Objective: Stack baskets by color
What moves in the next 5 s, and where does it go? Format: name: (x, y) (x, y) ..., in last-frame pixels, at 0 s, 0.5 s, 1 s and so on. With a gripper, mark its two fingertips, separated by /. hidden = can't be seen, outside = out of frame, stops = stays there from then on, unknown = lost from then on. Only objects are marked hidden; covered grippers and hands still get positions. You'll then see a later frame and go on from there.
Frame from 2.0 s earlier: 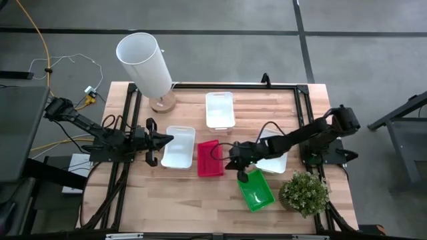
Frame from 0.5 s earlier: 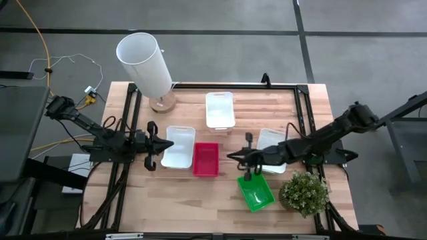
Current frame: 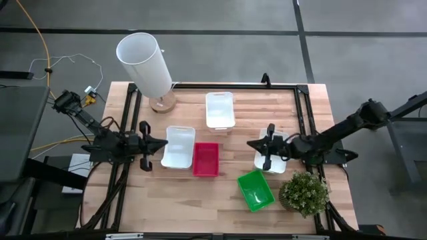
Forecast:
white basket: (272, 151) (272, 151) (272, 151) (272, 151) (273, 149) (274, 148) (264, 138) (246, 121) (228, 105) (226, 103) (236, 106)
white basket: (220, 111) (220, 111) (220, 111) (220, 111) (220, 111) (220, 111) (220, 111) (220, 111) (220, 111) (224, 112) (232, 114)
robot's right gripper: (247, 143)/(247, 143) (241, 144)/(241, 144) (240, 144)/(240, 144) (246, 141)/(253, 135) (251, 147)/(260, 142) (254, 145)/(259, 142) (257, 136)/(257, 136) (223, 111)/(223, 111) (213, 95)/(213, 95) (208, 101)/(208, 101) (219, 104)/(219, 104)

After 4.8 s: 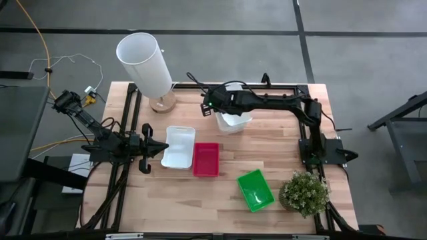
white basket: (233, 105) (240, 107) (241, 108) (241, 109) stops
white basket: (229, 113) (237, 115) (239, 115) stops
robot's right gripper: (215, 103)/(215, 103) (223, 106)/(223, 106) (225, 109)/(225, 109) (222, 110)/(228, 107) (233, 121)/(239, 113) (236, 131)/(240, 122) (232, 133)/(237, 124) (234, 133)/(238, 126) (235, 131)/(235, 130) (235, 130)/(235, 130) (242, 131)/(242, 131)

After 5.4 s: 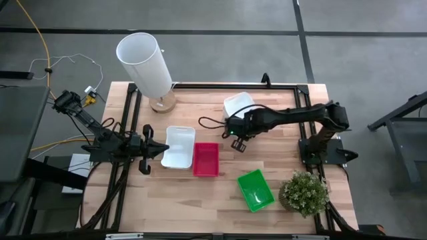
robot's left gripper: (169, 147)/(169, 147) (169, 147)/(169, 147) (169, 147)/(169, 147) (169, 146)/(169, 146) (169, 146)/(169, 146) (169, 153)/(169, 154) (172, 147)/(171, 154) (170, 147)/(171, 154) (176, 156)/(176, 164) (180, 167)/(179, 178) (180, 164)/(180, 175)
robot's right gripper: (241, 133)/(241, 133) (240, 135)/(240, 134) (244, 137)/(248, 128) (238, 144)/(241, 136) (238, 143)/(240, 133) (238, 143)/(240, 134) (245, 138)/(246, 136) (260, 138)/(260, 138) stops

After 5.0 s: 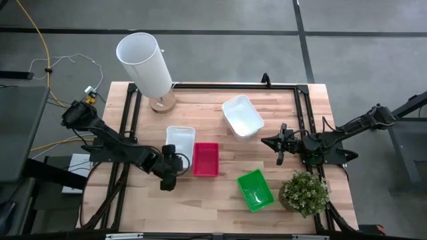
white basket: (178, 147) (174, 145) (176, 131) (213, 101) (240, 101) (239, 101) (240, 107) (240, 110) (240, 113) stops
robot's left gripper: (180, 164)/(180, 175) (176, 168)/(176, 169) (177, 153)/(177, 153) (218, 124)/(218, 124) (245, 117)/(245, 117) (249, 117)/(249, 117) (252, 125)/(252, 125) (249, 128)/(249, 128) (247, 126)/(249, 130) (227, 111)/(230, 118) (198, 116)/(198, 116)

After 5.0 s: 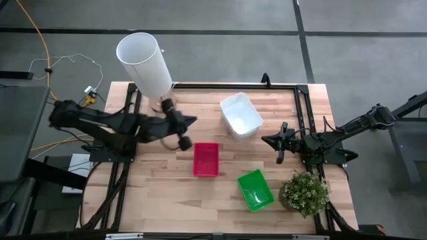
robot's left gripper: (198, 116)/(198, 116) (181, 131)/(181, 131) (169, 137)/(169, 137) (165, 134)/(165, 134) (165, 134)/(165, 134) (169, 132)/(169, 132) (168, 137)/(168, 137) (169, 139)/(169, 139) (170, 138)/(170, 138) (170, 138)/(170, 138) (167, 141)/(167, 141)
robot's right gripper: (261, 138)/(261, 138) (261, 139)/(261, 139) (259, 138)/(259, 138) (252, 142)/(252, 142) (257, 127)/(257, 127) (259, 125)/(259, 125) (258, 126)/(258, 126) (262, 129)/(262, 129) (270, 128)/(270, 128) stops

